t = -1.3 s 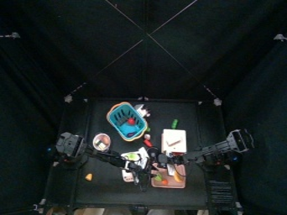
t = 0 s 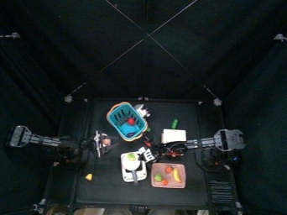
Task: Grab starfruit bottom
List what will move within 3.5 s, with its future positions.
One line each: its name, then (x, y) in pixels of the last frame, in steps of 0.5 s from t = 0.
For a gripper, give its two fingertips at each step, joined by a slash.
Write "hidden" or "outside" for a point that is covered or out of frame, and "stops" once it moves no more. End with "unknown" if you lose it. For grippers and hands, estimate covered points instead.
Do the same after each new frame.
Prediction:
robot's right gripper: (138, 158)/(140, 157) (133, 162)/(135, 161) (130, 157)/(136, 155) (127, 159)/(135, 156) (127, 159)/(135, 156) (127, 159)/(135, 156) (127, 159)/(134, 155) (124, 161)/(132, 157)

